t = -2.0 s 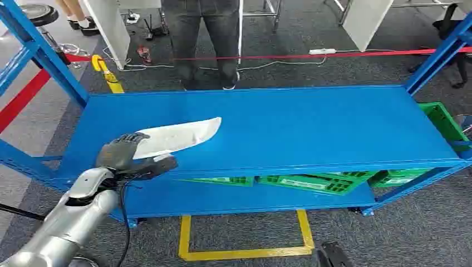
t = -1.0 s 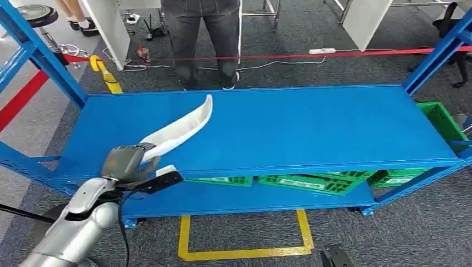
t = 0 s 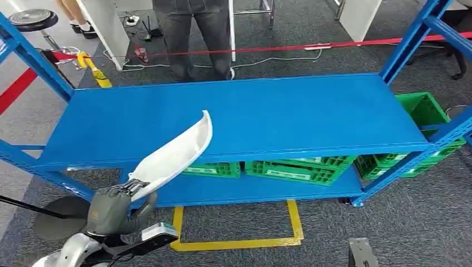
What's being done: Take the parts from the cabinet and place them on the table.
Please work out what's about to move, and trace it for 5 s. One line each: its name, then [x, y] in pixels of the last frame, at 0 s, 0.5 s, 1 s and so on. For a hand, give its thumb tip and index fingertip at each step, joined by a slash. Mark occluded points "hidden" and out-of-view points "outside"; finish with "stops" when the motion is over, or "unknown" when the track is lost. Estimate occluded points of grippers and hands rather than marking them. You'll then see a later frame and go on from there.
white curved plastic part: [173, 158] [170, 157] [172, 156] [180, 155] [188, 157] [187, 152] [168, 147] [169, 147] [174, 149] [177, 151] [177, 153]
left robot hand: [153, 193]/[149, 183] [152, 193]/[144, 184] [155, 192]/[145, 183] [163, 190]/[152, 180] [170, 190]/[160, 179] [170, 185]/[158, 175] [159, 183]/[143, 174] [158, 183]/[143, 174] [161, 185]/[146, 174] [162, 187]/[148, 176] [161, 189]/[147, 178]

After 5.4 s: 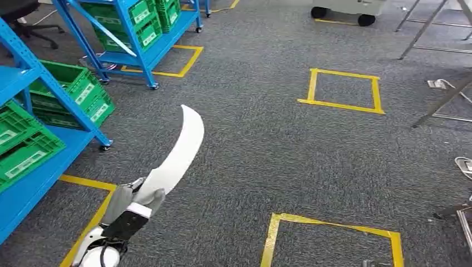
white curved plastic part: [176, 155] [179, 154] [182, 153] [183, 152] [181, 153] [184, 153] [184, 153] [183, 153] [183, 152] [182, 152] [184, 148]
left robot hand: [161, 191]/[147, 180] [163, 190]/[149, 178] [166, 188]/[151, 177] [167, 188]/[152, 176] [164, 188]/[150, 176] [167, 189]/[153, 177] [167, 188]/[153, 176] [166, 187]/[152, 176] [165, 187]/[151, 175] [164, 186]/[150, 174] [165, 183]/[152, 171]

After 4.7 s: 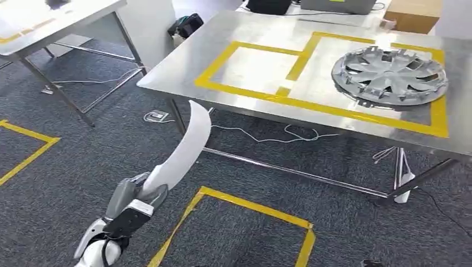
white curved plastic part: [182, 151] [185, 145] [182, 141] [181, 138] [180, 133] [191, 134] [206, 135] [226, 144] [234, 148] [225, 148] [215, 142]
left robot hand: [164, 186]/[150, 174] [166, 181]/[152, 169] [165, 177]/[151, 165] [163, 173]/[149, 161] [162, 166]/[148, 155] [171, 164]/[159, 152] [183, 162]/[173, 150] [201, 165]/[203, 144] [210, 168]/[207, 138] [186, 171]/[173, 136] [122, 177]/[109, 142]

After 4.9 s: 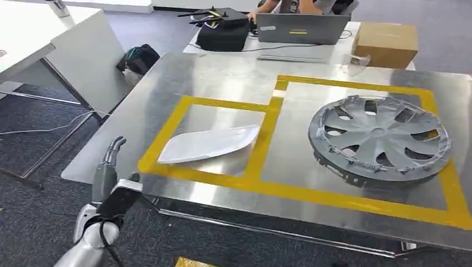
white curved plastic part: [210, 145] [233, 131] [252, 116] [304, 103] [339, 103] [388, 105] [429, 125] [469, 144] hidden hidden hidden
left robot hand: [136, 175]/[125, 139] [65, 184]/[49, 153] [22, 204]/[5, 190] outside outside outside outside outside outside outside outside

